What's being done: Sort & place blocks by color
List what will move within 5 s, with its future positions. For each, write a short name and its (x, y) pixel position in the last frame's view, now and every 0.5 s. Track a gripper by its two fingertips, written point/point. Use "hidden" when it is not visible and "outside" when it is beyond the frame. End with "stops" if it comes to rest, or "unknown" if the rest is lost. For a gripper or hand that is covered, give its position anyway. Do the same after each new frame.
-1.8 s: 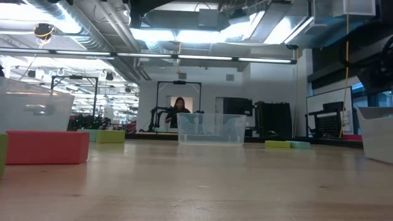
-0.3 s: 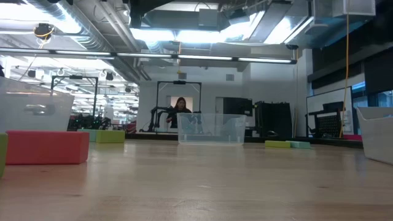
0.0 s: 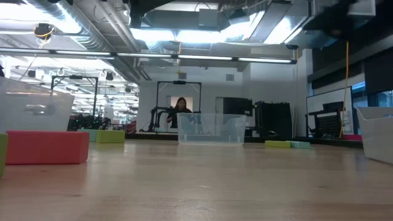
red block: (47, 147) (47, 147) (47, 147) (47, 147) (47, 147) (47, 147) (47, 147) (47, 147) (47, 147) (47, 147) (64, 123)
robot's left gripper: outside outside outside outside outside (107, 49)/(94, 26) (90, 116)/(75, 109) (86, 116)/(68, 107) (82, 137)/(61, 134) (69, 159)/(49, 162) (85, 133)/(77, 130)
robot's right gripper: outside/(297, 30) outside/(229, 3) outside/(228, 2) outside/(228, 2) outside/(229, 6) outside/(230, 13) outside/(231, 17) stops

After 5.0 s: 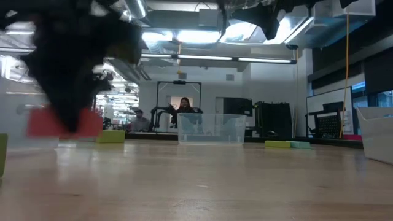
red block: (64, 123) (113, 72) (161, 21) hidden hidden hidden hidden (231, 1) (272, 2) (280, 2) hidden
robot's left gripper: (85, 133)/(77, 130) (183, 8)/outside outside outside outside outside outside outside outside stops
robot's right gripper: outside/(231, 18) outside/(230, 13) outside/(229, 8) outside/(229, 7) outside/(206, 10) outside/(205, 0) outside outside/(230, 4) outside/(274, 8) stops

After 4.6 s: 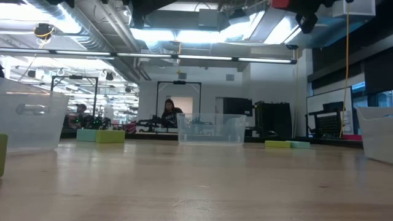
robot's right gripper: outside/(274, 6) outside/(275, 5) outside outside outside outside outside outside (305, 6)/(307, 37) outside/(249, 13) outside

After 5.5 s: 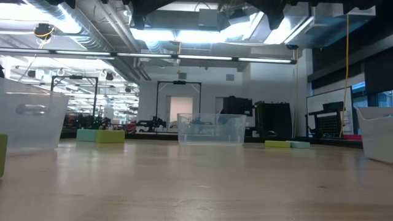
thick green block: (111, 136) (111, 136) (111, 136) (111, 136) (112, 136) (126, 116) (175, 10) hidden (177, 1) (177, 0) hidden
robot's left gripper: outside (151, 65)/(159, 56) (114, 119)/(123, 116) (110, 134)/(117, 134) (110, 139)/(115, 139) (126, 125)/(130, 124) (183, 9)/outside outside outside outside (153, 15)/(150, 3)

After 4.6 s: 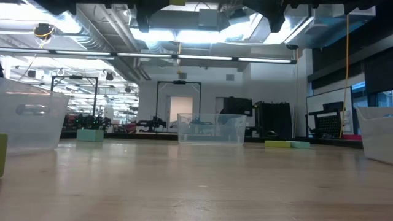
robot's left gripper: outside (119, 24)/(114, 13) outside outside outside outside outside outside outside outside (170, 12)/outside

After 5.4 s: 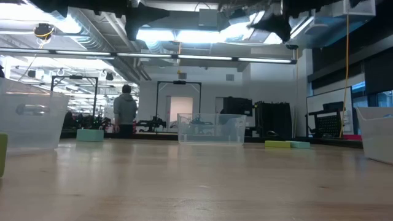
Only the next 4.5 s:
flat yellow-green block: (278, 144) (278, 144) (278, 144) (278, 144) (278, 144) (281, 141) (260, 101) (228, 41) (222, 28) (219, 18)
robot's left gripper: (170, 12)/outside (170, 12)/outside (170, 13)/outside (170, 14)/(170, 0) (169, 15)/(170, 1) (169, 15)/(170, 1) (169, 15)/(170, 1) (170, 14)/(170, 0) (170, 12)/outside (186, 12)/outside
robot's right gripper: (243, 6)/(246, 27) (276, 97)/(285, 100) (273, 135)/(280, 133) (275, 144)/(280, 142) (276, 144)/(279, 143) (278, 143)/(280, 143) (263, 104)/(266, 106) (224, 33)/(226, 42) (222, 26)/(224, 34) (218, 12)/(219, 21)

